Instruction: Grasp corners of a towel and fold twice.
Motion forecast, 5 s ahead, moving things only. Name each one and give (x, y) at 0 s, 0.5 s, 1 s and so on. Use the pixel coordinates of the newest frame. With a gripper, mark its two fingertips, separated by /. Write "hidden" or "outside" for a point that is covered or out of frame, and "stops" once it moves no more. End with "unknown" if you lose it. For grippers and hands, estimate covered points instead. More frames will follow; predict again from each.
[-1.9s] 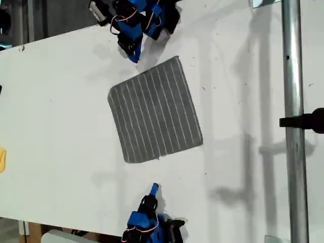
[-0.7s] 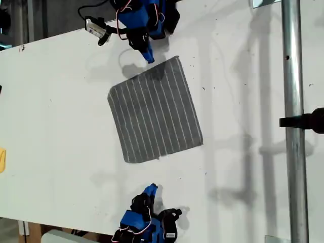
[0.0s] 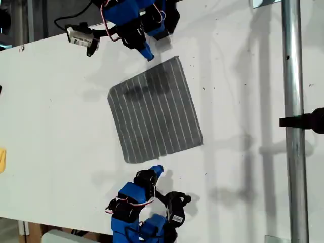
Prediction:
gray striped towel: (154, 112) (154, 112) (154, 112) (154, 112) (154, 112) (154, 111) (154, 111) (154, 112) (156, 116) (157, 121) (157, 121)
robot's left gripper: (160, 163)/(160, 163) (166, 162)/(166, 162) (169, 162)/(169, 162) (169, 161)/(169, 162) (169, 161)/(169, 162) (171, 151)/(166, 161) (182, 140)/(175, 148) (193, 135)/(187, 143) (195, 146)/(189, 156) (194, 153)/(188, 162) (198, 152)/(191, 161)
robot's right gripper: (149, 51)/(149, 51) (157, 47)/(161, 58) (170, 48)/(174, 62) (167, 54)/(171, 67) (168, 59)/(168, 60) (168, 59)/(168, 60) (168, 60)/(168, 60) (167, 60)/(167, 60) (168, 65)/(169, 65) (171, 74)/(172, 74) (172, 74)/(172, 74)

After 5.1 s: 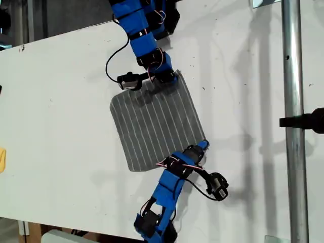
gray striped towel: (157, 121) (157, 121) (157, 121) (157, 122) (154, 123) (150, 125) (146, 126) (143, 128) (140, 128) (137, 129) (135, 127)
robot's left gripper: (199, 152)/(192, 161) (198, 149)/(190, 158) (194, 148)/(187, 156) (196, 146)/(189, 155) (196, 149)/(196, 150) (188, 159)/(188, 160) (182, 162)/(182, 163) (144, 160)/(144, 160) (125, 163)/(125, 163) (141, 160)/(141, 161) (143, 167)/(139, 177)
robot's right gripper: (172, 74)/(172, 74) (172, 74)/(172, 74) (172, 74)/(172, 74) (172, 74)/(172, 74) (172, 74)/(172, 75) (172, 79)/(172, 79) (170, 79)/(170, 79) (130, 90)/(130, 90) (107, 97)/(107, 97) (130, 95)/(130, 95) (130, 90)/(132, 96)

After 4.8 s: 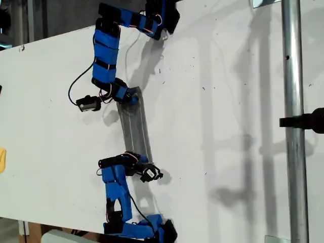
gray striped towel: (135, 129) (136, 125) (138, 120) (138, 120) (138, 120) (138, 120) (139, 127) (143, 120) (146, 109) (145, 126) (145, 127)
robot's left gripper: (145, 164)/(143, 167) (138, 173)/(134, 184) (139, 188)/(138, 198) (146, 191)/(145, 198) (161, 188)/(161, 189) (164, 185)/(164, 186) stops
robot's right gripper: (132, 94)/(133, 96) (124, 80)/(126, 90) (123, 62)/(124, 74) (122, 59)/(121, 72) (138, 57)/(133, 70) (132, 59)/(127, 73) (129, 77)/(126, 90) (134, 91)/(134, 92) (131, 79)/(131, 80) (125, 124)/(124, 134) (128, 87)/(128, 87)

